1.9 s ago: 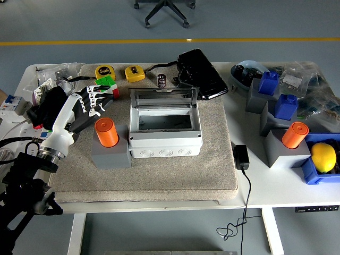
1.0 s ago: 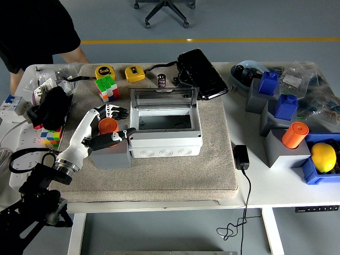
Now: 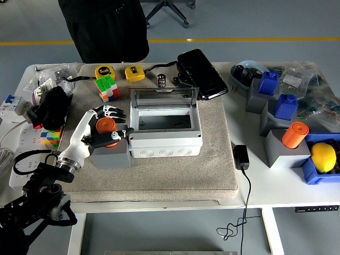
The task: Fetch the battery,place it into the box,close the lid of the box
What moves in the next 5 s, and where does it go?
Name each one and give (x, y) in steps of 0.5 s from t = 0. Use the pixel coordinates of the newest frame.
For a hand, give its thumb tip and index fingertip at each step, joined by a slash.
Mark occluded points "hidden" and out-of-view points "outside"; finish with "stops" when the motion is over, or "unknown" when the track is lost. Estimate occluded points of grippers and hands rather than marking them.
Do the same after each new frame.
orange cylindrical battery: (107, 132) (107, 132) (107, 132) (107, 132) (108, 132) (112, 123) (135, 115) (168, 120) (179, 121) (175, 121) (174, 124)
white and black robot hand: (133, 130)/(123, 112) (133, 130)/(124, 125) (133, 126)/(122, 123) (132, 125)/(121, 125) (133, 124)/(122, 126) (141, 116)/(125, 113) (169, 127)/(153, 110) (194, 143)/(188, 112) (207, 142)/(197, 114) (208, 135)/(193, 111) (210, 137)/(192, 116)
human hand with bead bracelet on the left: outside outside outside (102, 39)/(99, 45) (98, 48)/(97, 52) (103, 52)/(102, 55) stops
human hand with smartwatch on the right: outside (136, 12)/(134, 18) (158, 58)/(156, 67) (159, 85)/(164, 99) stops

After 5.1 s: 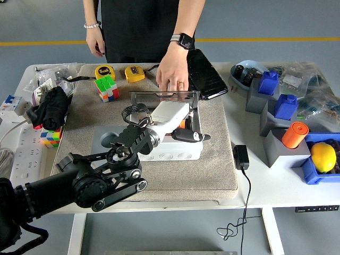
orange cylindrical battery: (173, 124) (173, 126) (175, 128) (176, 129) stops
transparent hinged box lid: (165, 101) (165, 99) (165, 97) (165, 98) (165, 100) (166, 104) (168, 120) (168, 124) stops
white and black robot hand: (210, 138)/(192, 117) (212, 129)/(193, 113) (219, 110)/(199, 99) (216, 84)/(199, 70) (200, 77)/(184, 57) (190, 98)/(172, 84) (189, 119)/(171, 109) (188, 91)/(174, 86) (120, 34)/(121, 40) (76, 31)/(82, 40) (53, 30)/(61, 39)
human hand with bead bracelet on the left: (103, 53)/(102, 56) (103, 53)/(102, 56) (103, 53)/(102, 56) (103, 53)/(103, 56) (103, 53)/(103, 56) (103, 53)/(103, 57) (103, 52)/(101, 56) (100, 37)/(100, 41) outside outside outside
human hand with smartwatch on the right: (159, 87)/(163, 101) (159, 87)/(163, 102) (159, 87)/(163, 102) (159, 88)/(163, 103) (159, 88)/(163, 103) (159, 88)/(163, 102) (159, 87)/(162, 102) (162, 88)/(162, 105) (149, 78)/(156, 92) outside outside

